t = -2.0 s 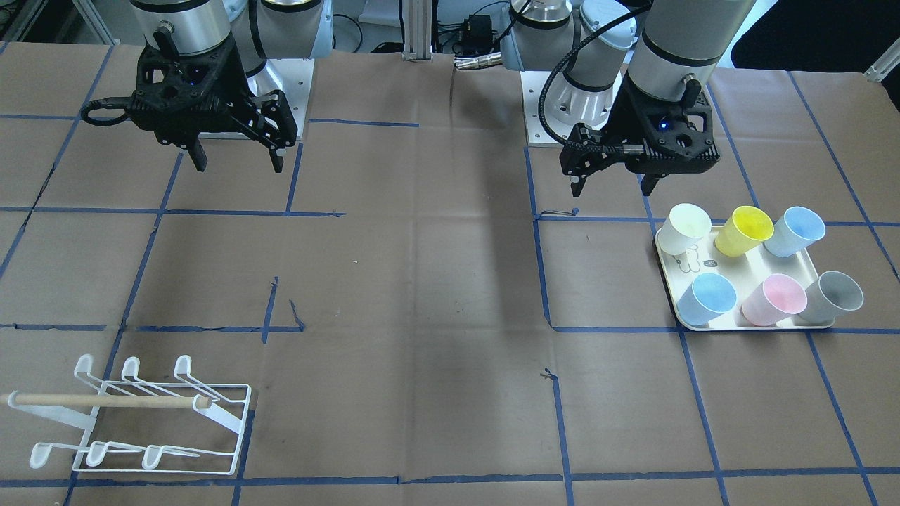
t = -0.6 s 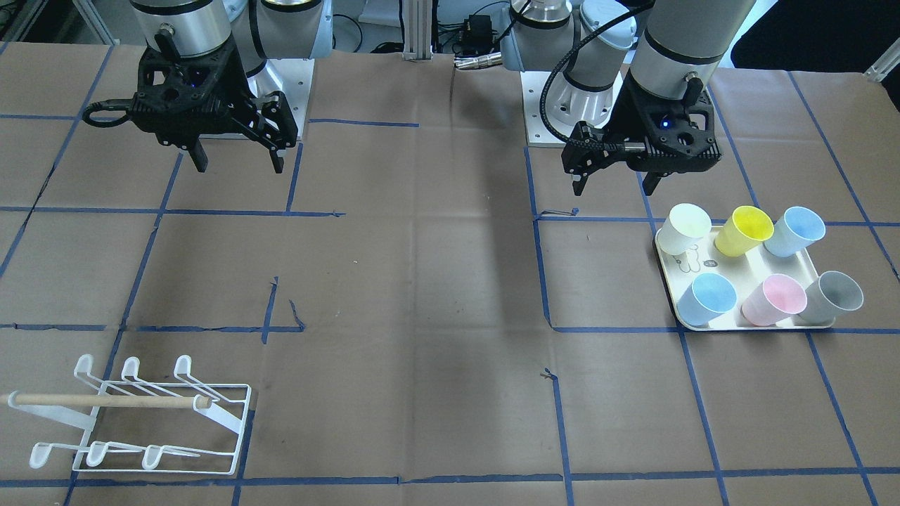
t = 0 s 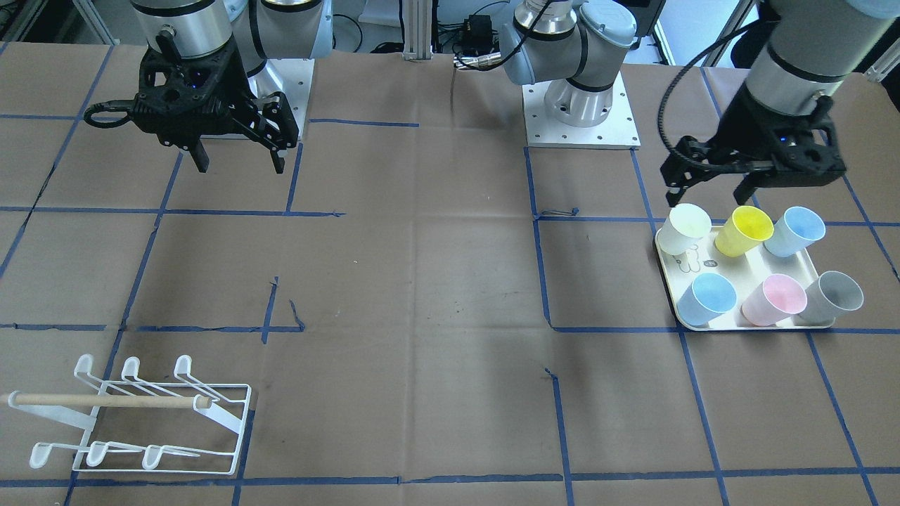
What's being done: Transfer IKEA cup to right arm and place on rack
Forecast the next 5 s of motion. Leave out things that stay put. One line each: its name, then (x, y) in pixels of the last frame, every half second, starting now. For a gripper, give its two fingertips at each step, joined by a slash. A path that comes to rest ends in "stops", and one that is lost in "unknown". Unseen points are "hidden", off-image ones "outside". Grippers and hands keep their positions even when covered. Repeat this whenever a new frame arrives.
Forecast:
light blue cup: (706, 299) (706, 299) (706, 299) (706, 299) (706, 299) (708, 299) (714, 296) (720, 294) (711, 284) (683, 278) (591, 287)
robot's left gripper: (730, 200)/(668, 202) (790, 215)/(730, 217) (782, 258)/(726, 259) (746, 285)/(696, 286) (714, 288)/(667, 289) (708, 288)/(670, 289) (694, 292)/(688, 292) (706, 284)/(705, 284) (729, 263)/(728, 263) (662, 258)/(660, 258) (559, 265)/(557, 264)
robot's right gripper: (278, 169)/(210, 168) (279, 170)/(210, 169) (280, 174)/(212, 173) (281, 181)/(213, 180) (292, 225)/(227, 222) (335, 238)/(285, 240) (357, 223)/(320, 233) (364, 195)/(344, 215) (364, 165)/(360, 193) (360, 158)/(364, 190) (357, 162)/(363, 193)

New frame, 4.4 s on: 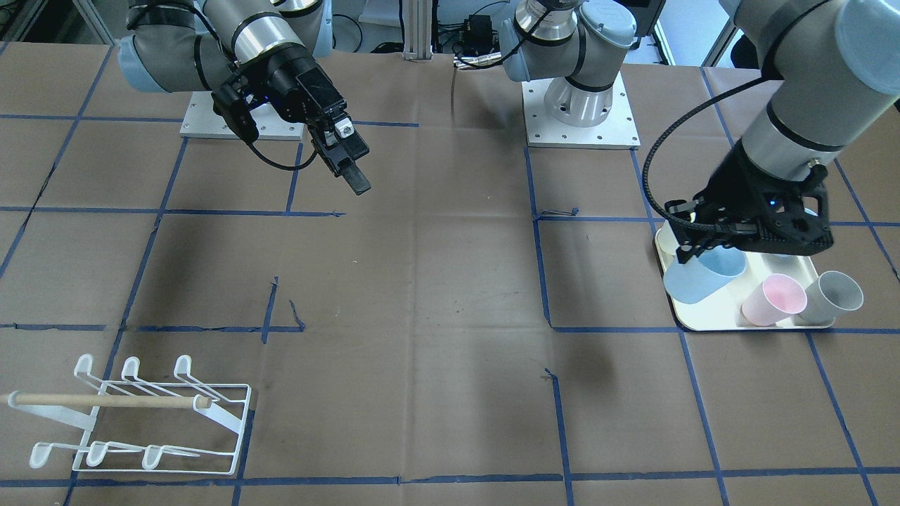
light blue cup: (703, 275) (611, 285) (518, 295) (464, 277) (430, 245) (405, 222) stops
robot's left gripper: (685, 259)/(684, 259) (579, 261)/(578, 260) (494, 272)/(493, 270) (442, 238)/(440, 236) (405, 206)/(404, 205) (400, 194)/(399, 192) stops
robot's right gripper: (360, 158)/(364, 189) (357, 162)/(363, 193) (353, 168)/(368, 191) (353, 177)/(372, 194) (355, 190)/(372, 204) (357, 202)/(373, 212) (360, 213)/(374, 219) (371, 214)/(383, 219) (385, 219)/(394, 222) (390, 226)/(397, 228) (393, 227)/(399, 229)

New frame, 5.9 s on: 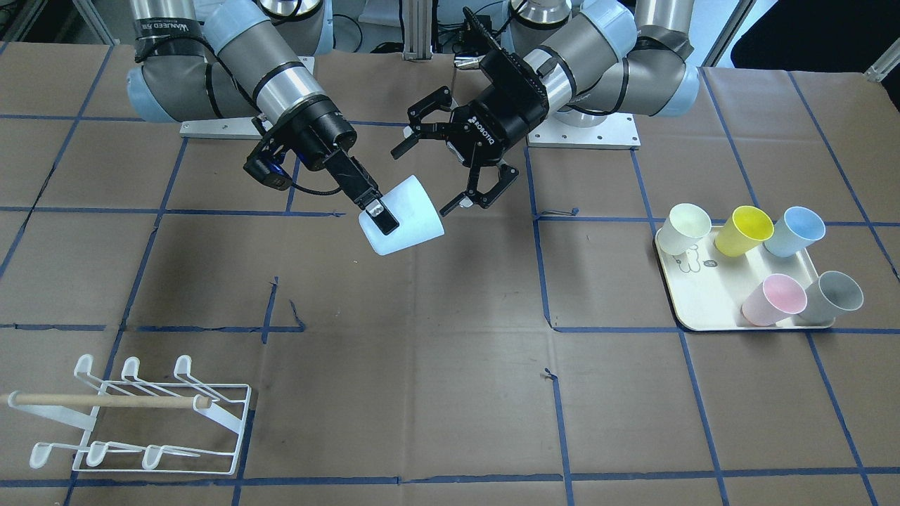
light blue cup: (402, 216) (317, 287) (232, 358) (185, 399) (140, 439) (96, 478) (126, 472) (143, 470) (160, 467) stops
robot's left gripper: (440, 213)/(397, 161) (522, 232)/(469, 184) (608, 284)/(548, 263) (643, 239)/(583, 239) (656, 174)/(594, 180) (659, 168)/(597, 173) (683, 161)/(624, 163) (725, 159)/(672, 158) (732, 180)/(680, 177) (707, 203)/(659, 200) (695, 218)/(650, 214)
robot's right gripper: (391, 232)/(397, 233) (351, 276)/(352, 284) (237, 359)/(220, 369) (133, 430)/(87, 433) (104, 487)/(43, 489) (119, 493)/(61, 493) (146, 480)/(91, 480) (157, 472)/(99, 473) (158, 465)/(82, 467) (137, 434)/(48, 440) (175, 337)/(82, 352)

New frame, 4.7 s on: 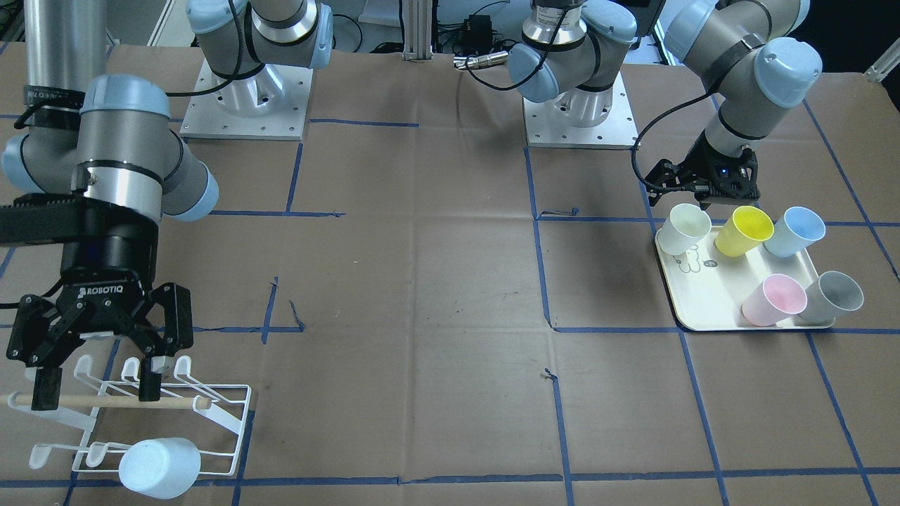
white cup: (683, 229) (683, 229) (683, 229) (704, 235) (736, 244) (734, 256) (665, 265) (580, 272) (519, 280) (482, 272) (451, 261)
robot's left gripper: (699, 207)/(653, 204) (694, 221)/(649, 217) (693, 224)/(652, 220) (680, 228)/(677, 228) (719, 235)/(718, 235) (729, 239)/(727, 239) (627, 249)/(625, 249) (544, 245)/(542, 243) (501, 248)/(499, 247) (481, 242)/(480, 240) (434, 229)/(433, 227)
robot's right gripper: (145, 402)/(50, 411) (205, 309)/(121, 329) (262, 273)/(202, 304) (317, 239)/(285, 273) (330, 201)/(318, 234) (317, 199)/(325, 227) (311, 191)/(324, 222) (310, 190)/(324, 222) (310, 191)/(324, 223) (310, 203)/(324, 231) (305, 228)/(320, 248)

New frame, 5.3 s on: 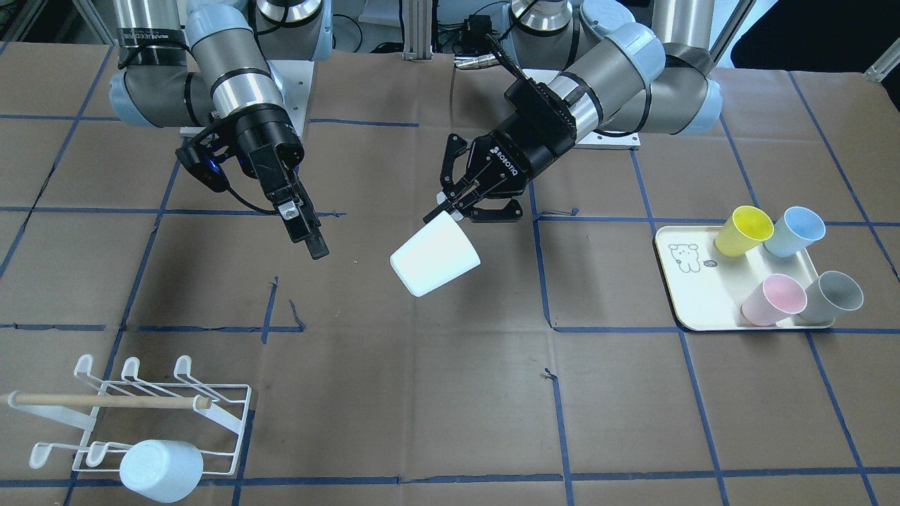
robot's left gripper: (427, 226)/(426, 225) (426, 225)/(425, 224) (426, 225)/(425, 223) (426, 225)/(425, 224) (426, 225)/(425, 223) (425, 224)/(424, 222) (425, 223)/(424, 222) (425, 222)/(424, 220) (430, 228)/(421, 216) (461, 244)/(415, 188) (520, 257)/(468, 202)
robot's right gripper: (303, 239)/(321, 255) (322, 244)/(338, 253) (359, 241)/(367, 247) (380, 242)/(387, 246) (397, 252)/(401, 254) (412, 269)/(414, 269) (422, 271)/(422, 271) (431, 271)/(430, 271) stops

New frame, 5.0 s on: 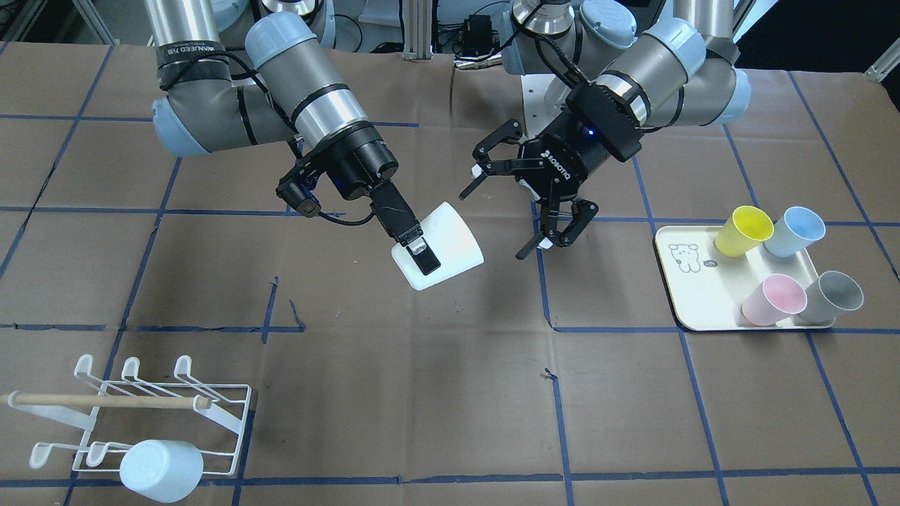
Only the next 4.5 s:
white cup: (437, 247) (375, 282) (273, 315) (163, 348) (89, 385) (53, 425) (17, 464) (6, 478) (13, 469) (55, 462)
robot's left gripper: (516, 256)/(464, 201) (597, 291)/(542, 247) (647, 326)/(589, 314) (658, 249)/(598, 251) (649, 177)/(587, 180) (644, 177)/(582, 181) (650, 190)/(587, 194) stops
robot's right gripper: (431, 270)/(430, 271) (371, 305)/(379, 304) (251, 345)/(261, 347) (150, 371)/(125, 380) (39, 416)/outside outside outside outside (31, 494)/outside (56, 479)/outside

